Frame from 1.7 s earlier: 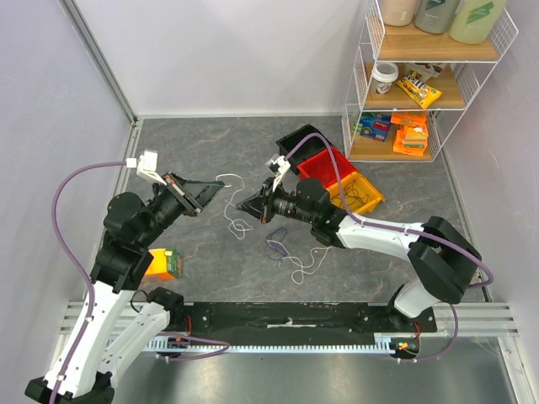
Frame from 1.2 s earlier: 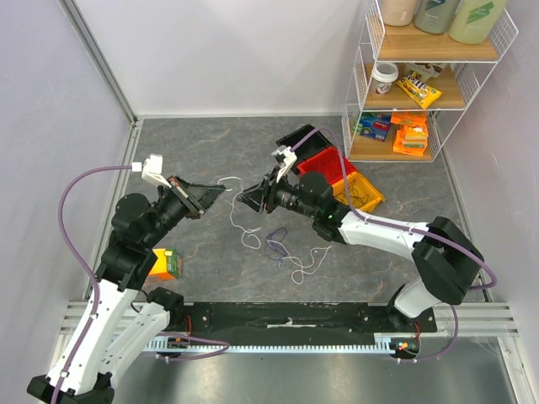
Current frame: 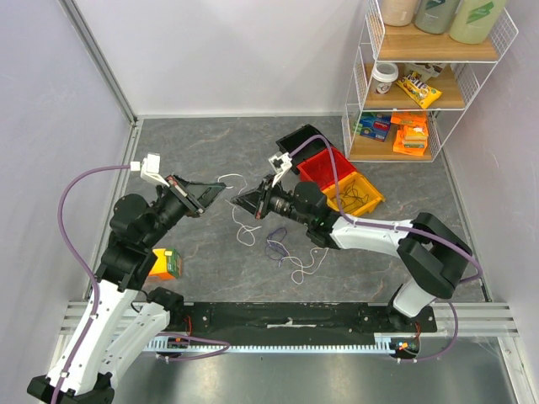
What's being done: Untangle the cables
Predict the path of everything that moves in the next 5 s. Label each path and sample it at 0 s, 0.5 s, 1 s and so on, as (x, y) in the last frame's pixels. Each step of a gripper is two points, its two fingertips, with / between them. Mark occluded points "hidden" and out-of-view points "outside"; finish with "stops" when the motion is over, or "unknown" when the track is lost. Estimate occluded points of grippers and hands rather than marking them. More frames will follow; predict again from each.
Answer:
white cable: (238, 212) (269, 155) (286, 142) (293, 139) (302, 118) (298, 143) (297, 145) (300, 145) stops
robot's left gripper: (224, 183)/(224, 183) (219, 216)/(231, 210) (229, 238)/(240, 234) (232, 230)/(242, 229) (232, 228)/(241, 227) (232, 227)/(241, 226) (235, 231)/(244, 229) (251, 243)/(261, 242) (263, 255)/(270, 257) (265, 261)/(273, 262) (265, 256)/(273, 258)
robot's right gripper: (233, 199)/(233, 199) (263, 137)/(263, 137) (290, 116)/(290, 116) (299, 110)/(299, 110) (303, 91)/(303, 91) (307, 128)/(307, 128) (308, 136)/(320, 133) (305, 174)/(322, 170) (305, 252)/(320, 249) (293, 276)/(303, 267) (292, 262)/(292, 262)

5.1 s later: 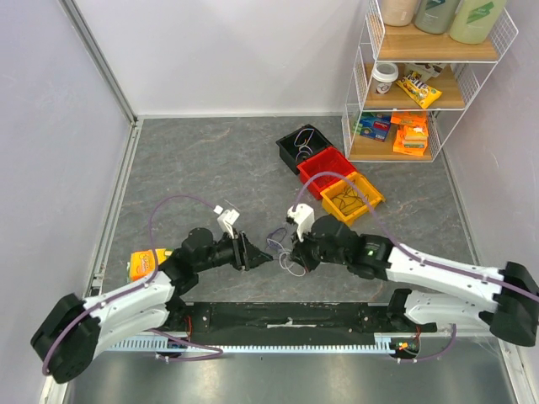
white cable: (289, 259) (278, 220) (285, 215) (277, 208) (273, 187) (278, 173) (292, 121) (304, 92) (313, 100) (316, 90) (320, 114)
robot's left gripper: (265, 254)/(272, 256) (253, 236)/(261, 242) (258, 232)/(271, 242) (278, 223)/(282, 230) (278, 229)/(278, 229) (265, 236)/(265, 236) (256, 227)/(267, 234) stops
robot's right gripper: (289, 258)/(289, 258) (278, 212)/(278, 212) (272, 192)/(272, 192) (265, 180)/(265, 180) (266, 146)/(266, 146) (281, 95)/(281, 95) (290, 67)/(290, 67) (304, 36)/(304, 36) (303, 40)/(303, 40) (311, 15)/(311, 15) (313, 55)/(313, 55)

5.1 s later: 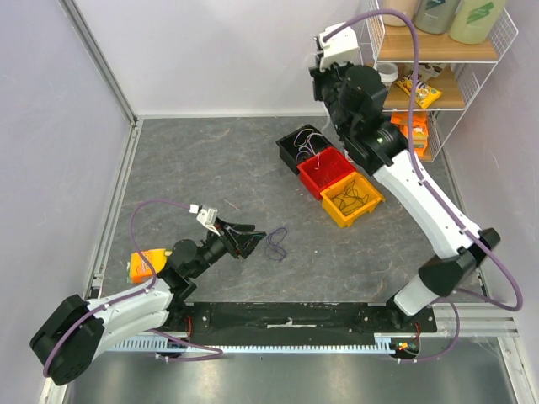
white cable: (321, 116) (335, 121) (332, 99) (327, 93) (334, 94) (337, 96) (354, 98) (385, 100) (364, 91) (345, 106) (336, 113)
robot's left gripper: (254, 225)/(265, 232) (254, 225)/(265, 232) (255, 226)/(265, 232) (275, 203)/(287, 211) (314, 166)/(327, 172) (320, 176)/(331, 181) (322, 179)/(322, 179) (319, 177)/(319, 177) (312, 166)/(328, 174) (281, 163)/(301, 170) (277, 164)/(297, 170)
robot's right gripper: (320, 60)/(320, 60) (342, 66)/(342, 66) (327, 16)/(327, 16) (304, 33)/(304, 33) (328, 22)/(328, 22) (337, 19)/(337, 19) outside outside (357, 3)/(357, 3) (335, 32)/(335, 32) (330, 34)/(330, 34)

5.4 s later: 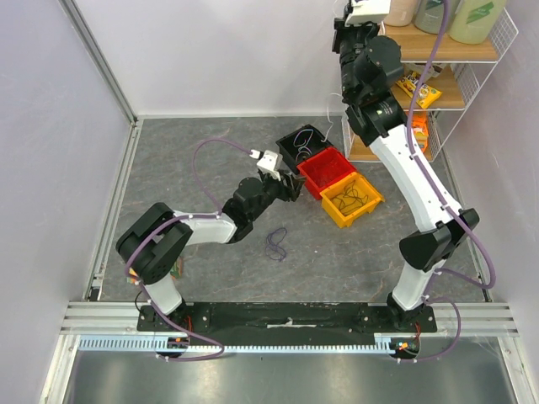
white cable: (337, 77) (328, 88) (316, 88) (308, 119) (308, 131) (305, 138) stops
robot's left gripper: (290, 171)/(305, 177) (286, 169)/(301, 175) (283, 171)/(298, 176) (276, 169)/(292, 174) (271, 169)/(287, 173) (271, 171)/(287, 174) (263, 176)/(280, 179) (259, 227)/(272, 230) (261, 247)/(272, 247) (267, 245)/(274, 244) (269, 243)/(269, 243)
robot's right gripper: (349, 5)/(349, 5) (325, 17)/(325, 17) (322, 17)/(322, 17) (311, 87)/(311, 87) (306, 108)/(306, 108) (303, 141)/(303, 141) (297, 143)/(307, 143) (287, 195)/(309, 188) (290, 252)/(305, 246) (278, 232)/(288, 230) (291, 218)/(291, 218)

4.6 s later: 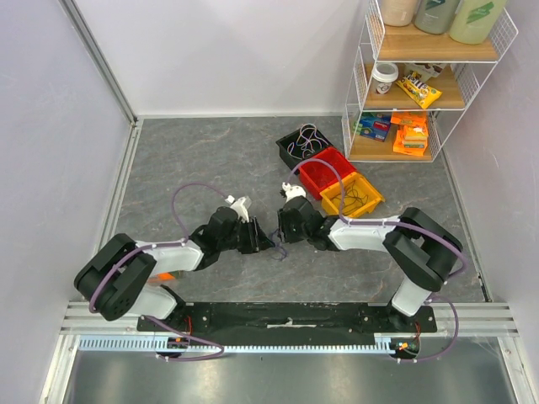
purple cable: (276, 244) (273, 237) (265, 244) (266, 244) (270, 241) (279, 231) (279, 227) (274, 232) (271, 240) stops
robot's left gripper: (269, 245)/(274, 245) (265, 241)/(265, 241) (258, 247)/(258, 247) (260, 248)/(260, 248) (260, 247)/(260, 247) (246, 244)/(246, 244) (233, 240)/(233, 240) (231, 240)/(231, 240) (237, 242)/(237, 242) (245, 236)/(245, 236) (247, 230)/(247, 230)
robot's right gripper: (279, 233)/(287, 231) (295, 206)/(295, 206) (278, 241)/(289, 235) (271, 247)/(278, 245) (287, 238)/(287, 238) (326, 216)/(326, 216) (371, 202)/(371, 202) (362, 204)/(363, 204) (292, 240)/(308, 229) (256, 244)/(267, 224) (256, 224)/(266, 209)

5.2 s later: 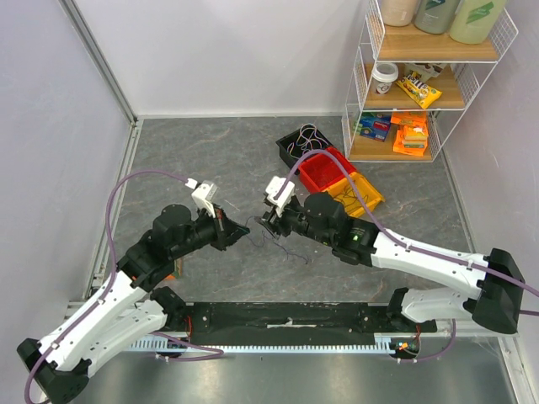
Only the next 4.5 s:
purple cable: (275, 242) (275, 222) (307, 178) (356, 147) (356, 169) (353, 190) (348, 199) stops
robot's left gripper: (248, 229)/(248, 229) (254, 218)/(254, 218) (238, 215)/(254, 224) (249, 253)/(262, 258) (252, 246)/(263, 252) (252, 245)/(264, 251) (252, 245)/(264, 251) (253, 246)/(264, 252) (253, 247)/(265, 252) (248, 230)/(258, 240)
robot's right gripper: (255, 218)/(265, 203) (262, 208)/(262, 208) (326, 142)/(326, 142) (377, 108)/(377, 108) (375, 147)/(375, 147) (353, 170)/(353, 170) (358, 195)/(358, 195) (349, 194)/(354, 195) (348, 182)/(368, 183) (359, 179)/(390, 175)

